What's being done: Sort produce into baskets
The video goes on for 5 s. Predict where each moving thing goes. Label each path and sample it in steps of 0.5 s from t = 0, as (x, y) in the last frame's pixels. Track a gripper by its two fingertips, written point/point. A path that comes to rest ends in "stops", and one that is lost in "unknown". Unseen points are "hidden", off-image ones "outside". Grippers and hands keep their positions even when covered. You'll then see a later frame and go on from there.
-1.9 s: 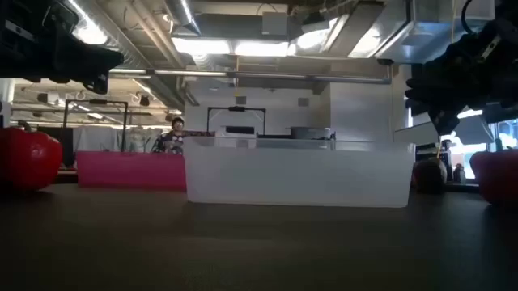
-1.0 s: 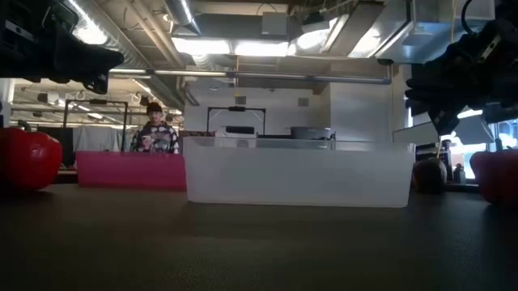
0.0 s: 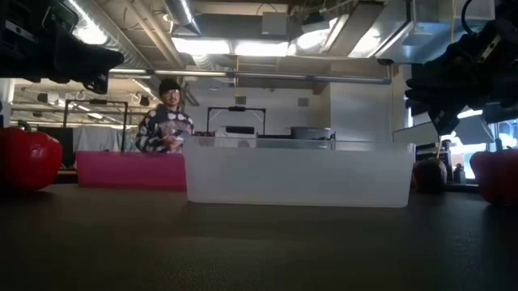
left gripper: (123, 57)/(121, 61) (117, 21)/(115, 23) (107, 0)/(104, 0) outside outside outside (168, 7)/(165, 14) (151, 41)/(148, 64) (125, 83)/(124, 80) (90, 100)/(97, 84) (49, 124)/(71, 94)

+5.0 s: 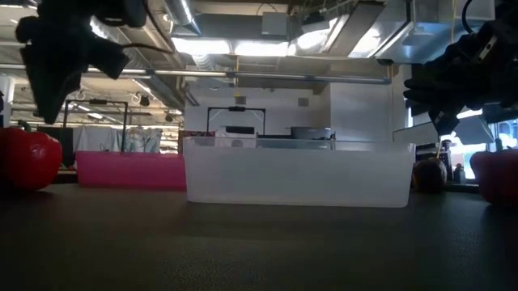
round red bell pepper: (24, 159) (23, 159) (19, 159) (49, 144) (85, 134) (120, 127) (135, 133) (126, 156) (121, 165) stops
left gripper: (49, 124)/(71, 94) (28, 145)/(50, 123) (16, 156)/(38, 136) (52, 140)/(69, 124) (92, 130)/(96, 119) (130, 123)/(118, 116) (148, 132)/(127, 125) (136, 156)/(121, 150) (132, 166)/(114, 160) (144, 151)/(127, 145) (175, 105)/(159, 104)

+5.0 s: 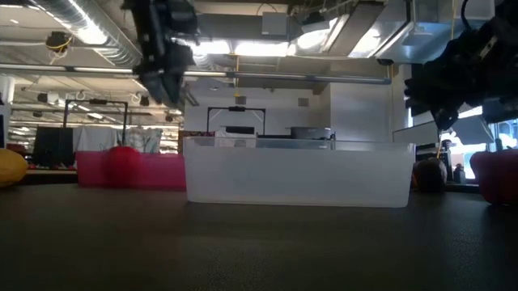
long dark red bell pepper: (505, 176) (505, 176) (505, 176) (505, 176) (505, 176) (505, 176) (505, 176) (497, 175) (466, 153) (419, 118) (375, 92)
left gripper: (175, 105)/(159, 104) (199, 70)/(185, 82) (228, 53)/(216, 73) (232, 46)/(220, 69) (234, 43)/(222, 67) (235, 43)/(222, 67) (235, 43)/(223, 66) (235, 43)/(223, 66) (234, 40)/(223, 64) (232, 36)/(225, 60) (235, 34)/(229, 61)
right gripper: (405, 82)/(405, 93) (406, 57)/(406, 68) (411, 40)/(410, 49) (411, 33)/(402, 54) (434, 66)/(435, 80) (474, 124)/(495, 119) (481, 155)/(505, 154) (488, 178)/(487, 166) (463, 160)/(458, 146) (416, 115)/(422, 103) (369, 81)/(384, 73)

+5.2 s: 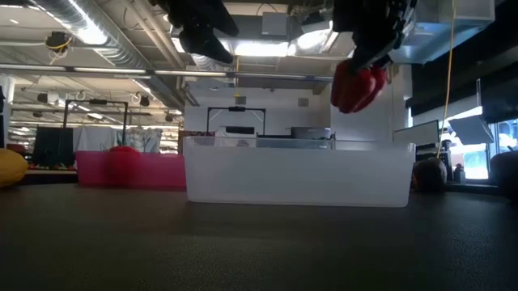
long dark red bell pepper: (358, 85) (352, 47) (373, 95) (365, 120) (355, 131) (361, 141) (367, 152) (371, 164) (335, 174) (326, 175) (326, 175)
translucent white plastic basket: (299, 172) (299, 172) (299, 172) (295, 172) (290, 169) (287, 171) stops
left gripper: (237, 35)/(231, 62) (231, 30)/(229, 61) (218, 48)/(219, 80) (216, 52)/(218, 83) (216, 53)/(218, 83) (216, 53)/(218, 83) (218, 39)/(220, 75) (220, 21)/(222, 65) (236, 37)/(236, 76) (283, 57)/(276, 95) (335, 79)/(326, 110)
right gripper: (351, 71)/(368, 65) (353, 19)/(368, 29) (377, 75)/(364, 72) (366, 105)/(351, 95) (356, 118)/(344, 105) (362, 132)/(350, 117) (370, 141)/(352, 125) (377, 149)/(353, 133) (348, 154)/(333, 143) (398, 96)/(365, 108) (490, 126)/(437, 125)

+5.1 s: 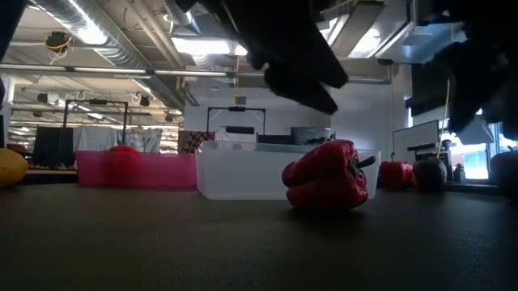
long dark red bell pepper: (326, 175) (300, 175) (300, 175) (295, 175) (282, 94) (240, 32) (217, 53) (204, 87) (197, 113) (194, 132) (188, 145)
left gripper: (346, 83)/(336, 112) (339, 167)/(328, 155) (314, 152)/(322, 145) (312, 175)/(313, 152) (289, 91)/(301, 82) (242, 24)/(251, 30) (224, 43)/(216, 53) (217, 77)/(196, 87) (211, 104)/(187, 112) (207, 125)/(183, 131) (201, 139)/(178, 144)
right gripper: (510, 137)/(453, 132) (516, 144)/(474, 137) (516, 145)/(478, 137) (516, 137)/(463, 133) (503, 140)/(456, 136) (467, 126)/(434, 121) (419, 125)/(410, 125) (392, 138)/(398, 141) (398, 153)/(404, 157) (401, 157)/(406, 160) (401, 157)/(406, 160)

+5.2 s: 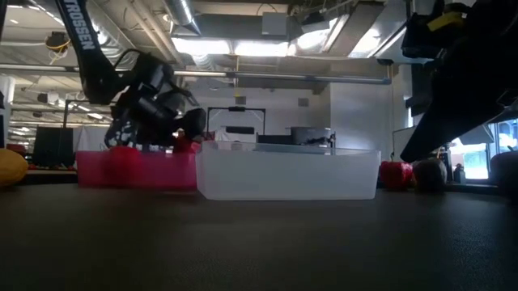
long dark red bell pepper: (186, 150) (182, 157) (178, 164) (176, 169) stops
left gripper: (198, 145)/(176, 150) (196, 151)/(172, 157) (196, 155)/(167, 158) (205, 130)/(178, 136) (207, 77)/(189, 87) (178, 47)/(164, 49) (152, 40)/(143, 38) (125, 66)/(121, 63) (81, 83)/(78, 76) (36, 100)/(35, 90) (0, 113)/(0, 101)
right gripper: (401, 157)/(406, 160) (397, 154)/(403, 159) (396, 154)/(403, 159) (394, 153)/(401, 158) (382, 141)/(388, 146) (358, 117)/(364, 123) (344, 103)/(349, 109) stops

